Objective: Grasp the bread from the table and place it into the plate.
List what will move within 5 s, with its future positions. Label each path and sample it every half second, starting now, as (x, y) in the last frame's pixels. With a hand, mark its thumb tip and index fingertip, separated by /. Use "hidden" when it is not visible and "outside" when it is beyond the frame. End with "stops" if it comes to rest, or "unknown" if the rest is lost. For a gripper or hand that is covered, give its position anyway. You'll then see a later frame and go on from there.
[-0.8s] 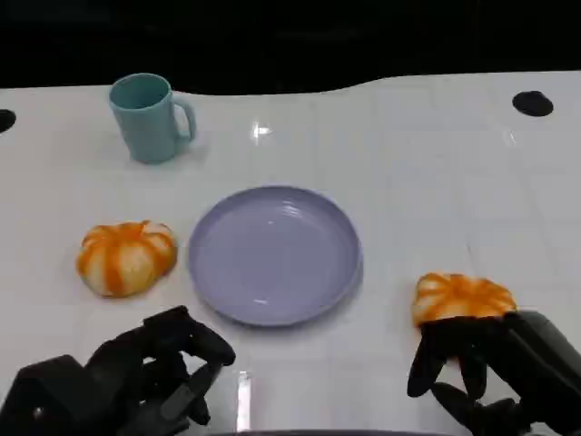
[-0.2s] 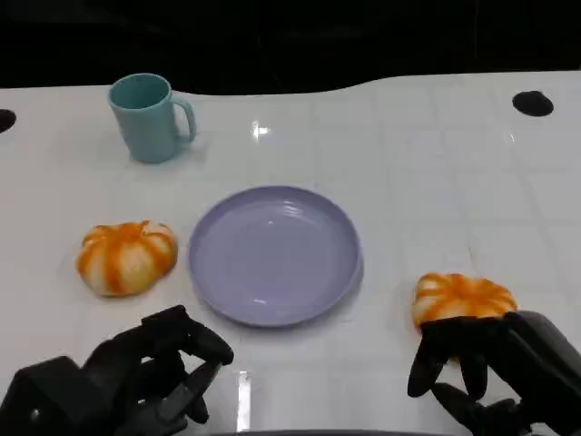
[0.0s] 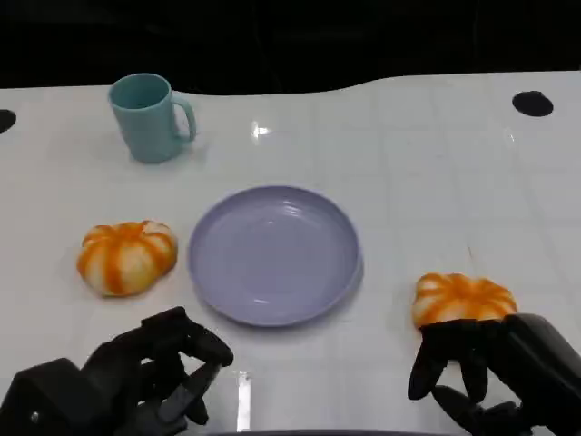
orange-striped bread roll: (464, 316) (464, 316) (464, 316) (464, 316) (463, 316) (453, 311) (433, 298) (414, 254) (365, 235) (318, 235) (294, 247)
left robot hand: (215, 365)/(229, 362) (214, 365)/(228, 361) (215, 365)/(228, 361) (218, 363)/(231, 360) (220, 360)/(234, 358) (222, 359)/(236, 356) (223, 360)/(238, 357) (226, 357)/(241, 354) (225, 359)/(239, 356) (223, 364)/(236, 361) (224, 367)/(236, 364)
right robot hand: (435, 391)/(414, 395) (428, 386)/(399, 380) (444, 376)/(410, 302) (456, 374)/(417, 269) (459, 372)/(423, 274) (444, 353)/(419, 281) (419, 336)/(401, 285) (397, 293)/(384, 243) (348, 275)/(335, 226) (303, 274)/(287, 226) (287, 278)/(267, 220)

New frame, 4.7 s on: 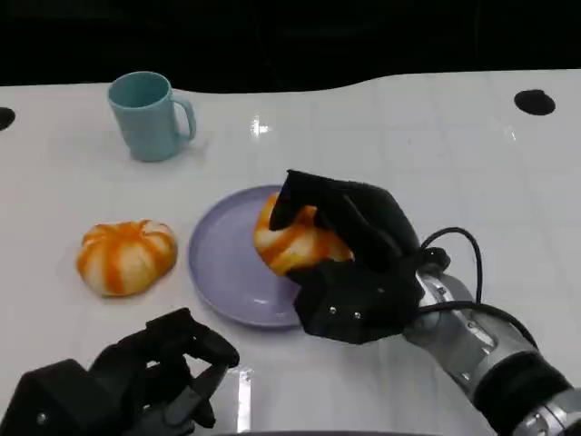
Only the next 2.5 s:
orange-striped bread roll: (305, 235) (287, 254) (269, 273) stops
right robot hand: (290, 273)/(273, 226) (285, 281)/(263, 216) (280, 289)/(252, 206) (335, 317)/(310, 267) (391, 346)/(367, 327) (447, 374)/(424, 388)

